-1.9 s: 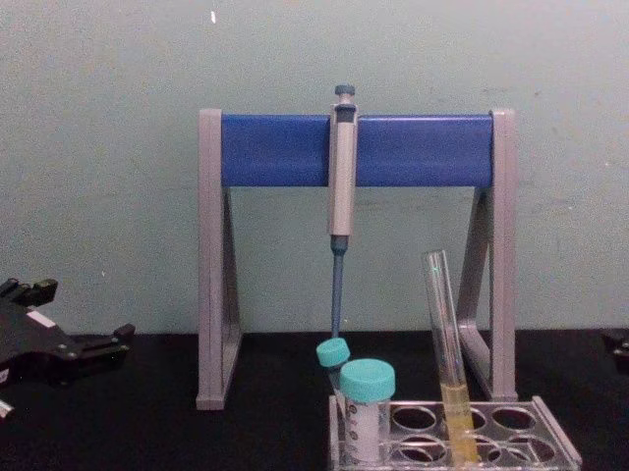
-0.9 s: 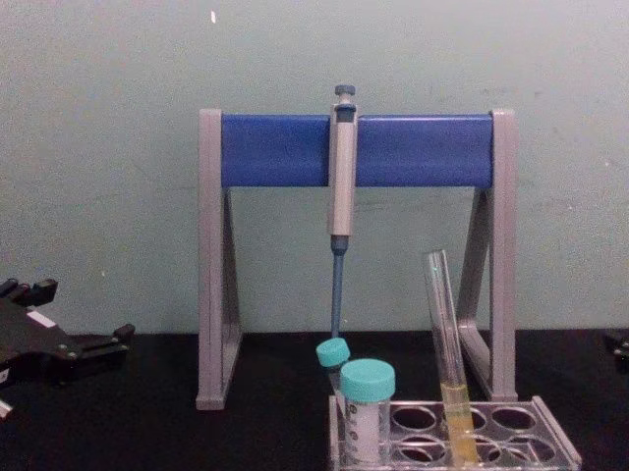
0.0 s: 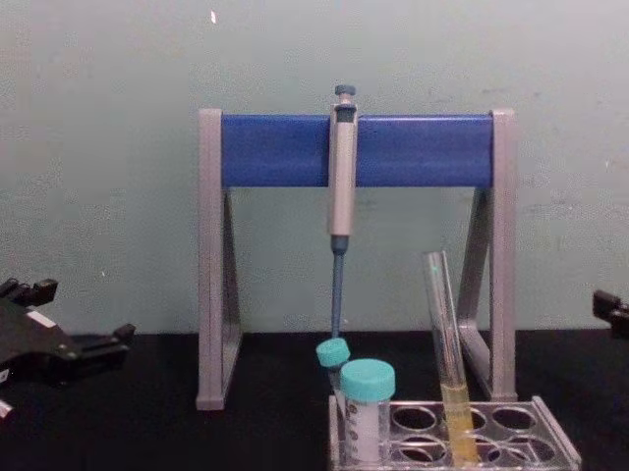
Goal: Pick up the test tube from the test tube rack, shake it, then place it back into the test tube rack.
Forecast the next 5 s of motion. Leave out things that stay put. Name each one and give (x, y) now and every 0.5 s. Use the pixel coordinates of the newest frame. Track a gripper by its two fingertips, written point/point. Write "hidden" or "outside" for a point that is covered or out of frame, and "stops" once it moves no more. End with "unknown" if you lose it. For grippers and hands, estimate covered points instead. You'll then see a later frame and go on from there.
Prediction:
glass test tube with yellow liquid: (452, 374) (452, 374) (452, 374) (452, 374) (452, 374) (452, 374) (452, 374) (452, 374) (463, 330) (476, 275) (490, 220)
robot's right gripper: (600, 302)/outside (533, 292)/(591, 249) (457, 297)/(513, 259) (425, 326)/(483, 289) (414, 324)/(473, 292) (411, 323)/(470, 293) (413, 321)/(466, 294) (427, 314)/(454, 300) (436, 310)/(450, 303) (441, 292)/(455, 286) (482, 164)/(496, 161)

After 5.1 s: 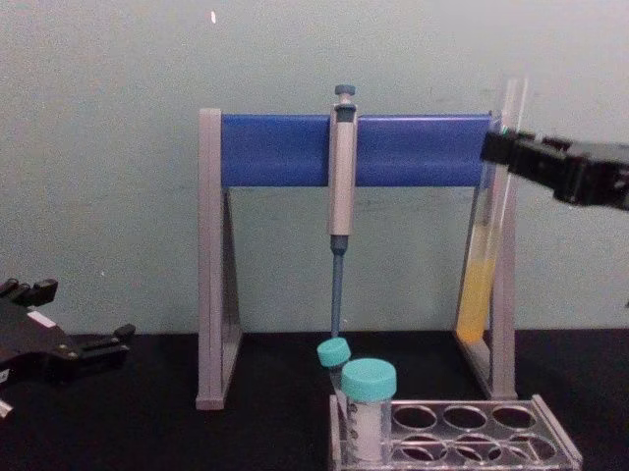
glass test tube with yellow liquid: (492, 209) (500, 193) (504, 186) (518, 202) (541, 227) (550, 242) (504, 218) (489, 211) (495, 217) (501, 223) (490, 231)
robot's right gripper: (490, 143)/(504, 141) (502, 124)/(517, 121) (503, 126)/(518, 122) (498, 127)/(513, 123) (501, 179)/(511, 173) (542, 185)/(556, 174) (496, 152)/(511, 145) (479, 152)/(489, 151) (530, 198)/(540, 191) (498, 174)/(512, 163) (463, 162)/(475, 157)

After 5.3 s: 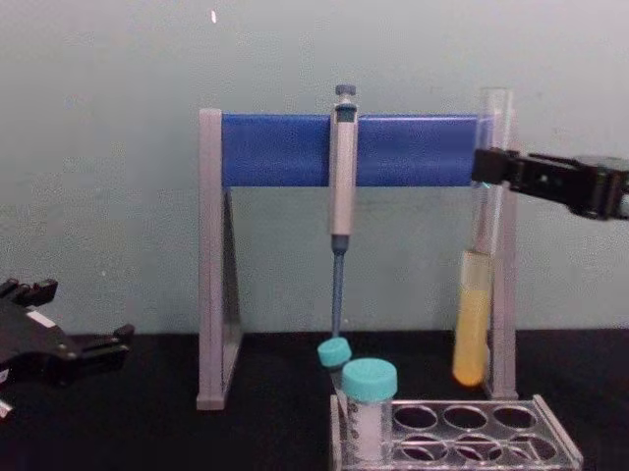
glass test tube with yellow liquid: (482, 236) (545, 270) (531, 230) (496, 208) (499, 221) (501, 224) (492, 247) (481, 277) (473, 307) (470, 333) (467, 352)
robot's right gripper: (480, 163)/(489, 161) (532, 205)/(541, 197) (516, 172)/(529, 162) (486, 131)/(498, 128) (499, 159)/(508, 154) (500, 157)/(510, 152) (493, 168)/(504, 163) (477, 209)/(488, 203) (465, 245)/(476, 239) (461, 274)/(471, 267) (457, 291)/(467, 284)

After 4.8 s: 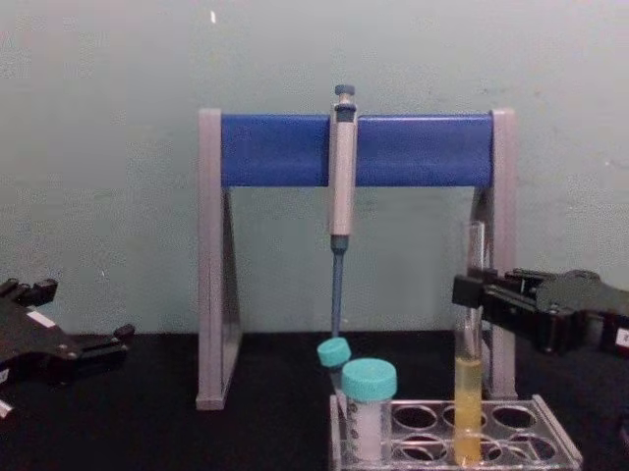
glass test tube with yellow liquid: (469, 346) (466, 360) (465, 370) (464, 372) (458, 372) (454, 373) stops
robot's right gripper: (458, 286)/(469, 278) (453, 302)/(464, 294) (452, 311)/(463, 303) (451, 313)/(462, 304) (451, 312)/(462, 303) (442, 317)/(466, 299) (433, 325)/(476, 292) (432, 324)/(477, 290) (511, 196)/(572, 177) (580, 296)/outside (584, 368)/outside

